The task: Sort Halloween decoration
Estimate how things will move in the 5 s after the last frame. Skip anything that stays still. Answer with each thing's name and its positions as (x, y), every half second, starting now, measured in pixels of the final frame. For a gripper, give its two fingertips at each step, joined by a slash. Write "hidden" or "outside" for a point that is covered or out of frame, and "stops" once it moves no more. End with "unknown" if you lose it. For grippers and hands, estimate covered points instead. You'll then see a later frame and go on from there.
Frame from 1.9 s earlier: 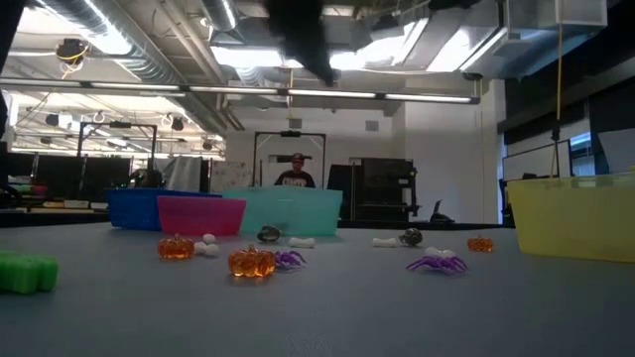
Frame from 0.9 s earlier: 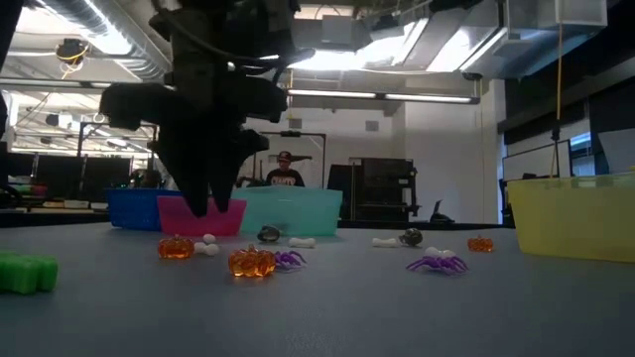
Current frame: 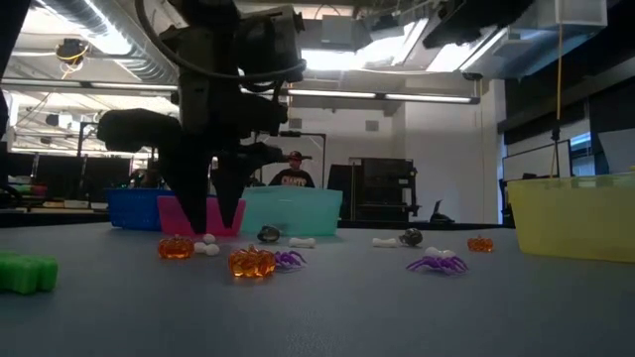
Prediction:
robot's left gripper: (228, 229)/(204, 232) (229, 229)/(205, 231) (227, 229)/(202, 230) (227, 232)/(201, 232) (216, 244)/(191, 245) (207, 245)/(196, 245) (203, 245)/(201, 245) (203, 246)/(202, 246) (257, 192)/(256, 192) (221, 147)/(221, 146) (203, 166)/(203, 166)
robot's right gripper: (437, 35)/(425, 45) (444, 95)/(431, 101) (436, 104)/(424, 110) (437, 105)/(425, 110) (437, 105)/(425, 111) (437, 105)/(425, 111) (437, 105)/(425, 110) (437, 105)/(425, 110) (437, 105)/(425, 110) (438, 106)/(425, 112) (432, 113)/(424, 117)

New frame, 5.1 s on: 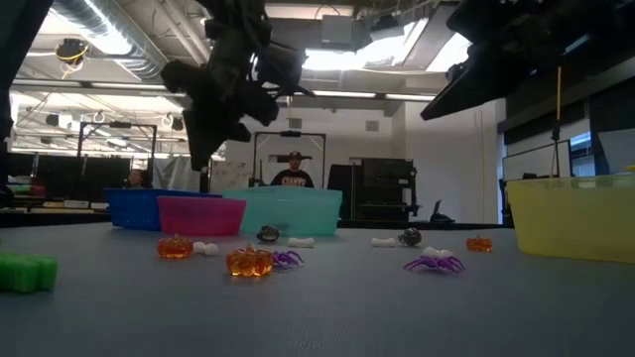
robot's left gripper: (198, 171)/(197, 170) (214, 181)/(208, 179) (203, 151)/(197, 147) (158, 119)/(153, 113) (109, 101)/(110, 98) (44, 102)/(41, 104) (57, 129)/(68, 122) (72, 148)/(87, 138) outside outside outside

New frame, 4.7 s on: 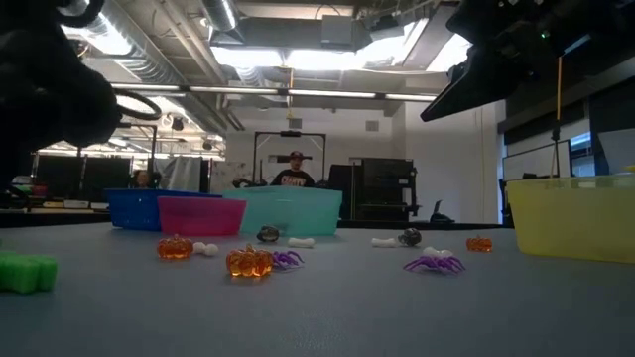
green toy: hidden (2, 255) (2, 246) (78, 204) (188, 144) (194, 141) hidden hidden hidden hidden hidden
robot's left gripper: outside outside outside outside (200, 145)/(202, 143) (179, 138)/(180, 138) (159, 166)/(162, 168) (174, 166)/(182, 168) (185, 164)/(194, 166) stops
robot's right gripper: (428, 116)/(422, 119) (428, 116)/(422, 119) (428, 116)/(422, 119) (428, 116)/(422, 119) (428, 116)/(422, 118) (428, 115)/(422, 118) (428, 115)/(422, 118) (414, 86)/(409, 93) (404, 106)/(399, 110) (404, 160)/(399, 162) (414, 219)/(409, 220)

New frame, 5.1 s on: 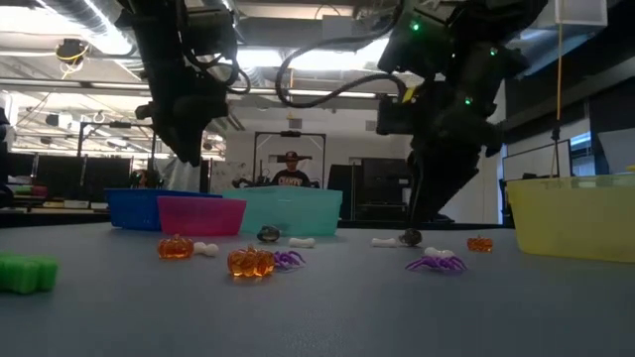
dark gray toy skull: (411, 237) (411, 237) (385, 204) (358, 171) (325, 136) (303, 129) (303, 189) (294, 227) stops
robot's left gripper: (188, 163)/(197, 165) (191, 163)/(200, 164) (193, 162)/(202, 164) (193, 162)/(202, 164) (193, 162)/(202, 164) (194, 162)/(203, 164) (194, 162)/(203, 164) (194, 162)/(203, 164) (240, 143)/(249, 141) (260, 119)/(262, 110) (245, 129)/(237, 119)
robot's right gripper: (414, 226)/(410, 226) (411, 246)/(407, 243) (412, 247)/(409, 244) (410, 238)/(407, 237) (319, 134)/(319, 133) (306, 131)/(307, 130) (305, 139)/(307, 138) (302, 142)/(306, 139) (311, 150)/(313, 147) (331, 141)/(331, 139) (333, 141)/(331, 141)

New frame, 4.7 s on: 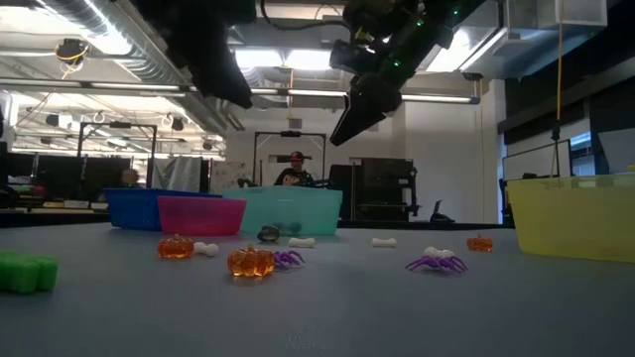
white toy bone: (205, 249) (205, 249) (205, 249) (205, 249) (205, 249) (201, 248) (200, 246) (212, 241) (226, 154) hidden hidden
orange translucent pumpkin: (176, 248) (176, 248) (176, 248) (162, 250) stops
robot's left gripper: (253, 107)/(250, 96) (249, 159)/(236, 155) (220, 235)/(200, 237) (213, 254)/(188, 258) (205, 263)/(184, 265) (194, 265)/(190, 266) (194, 265)/(193, 265) (214, 250)/(214, 250) (230, 159)/(230, 159) (218, 138)/(217, 138) (220, 148)/(220, 148)

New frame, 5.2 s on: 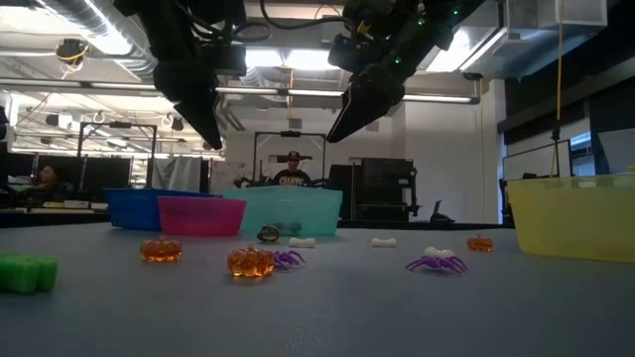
white toy bone: (384, 242) (384, 242) (384, 242) (384, 242) (383, 242) (383, 242) (384, 242) (384, 242) (376, 236) (345, 212) hidden
robot's left gripper: (220, 148)/(220, 148) (221, 148)/(221, 148) (224, 147)/(224, 147) (225, 146)/(225, 146) (227, 145)/(228, 145) (229, 144)/(230, 144) (229, 144)/(230, 144) (229, 144)/(230, 144) (229, 144)/(230, 144) (229, 138)/(230, 138) (207, 86)/(207, 83)
robot's right gripper: (332, 140)/(330, 141) (331, 137)/(330, 141) (372, 155)/(366, 165) (386, 201)/(375, 197) (383, 232)/(372, 225) (387, 253)/(375, 243) (388, 253)/(382, 249) (387, 252)/(385, 251) (384, 250)/(383, 249) (331, 202)/(330, 202) (246, 95)/(247, 95)

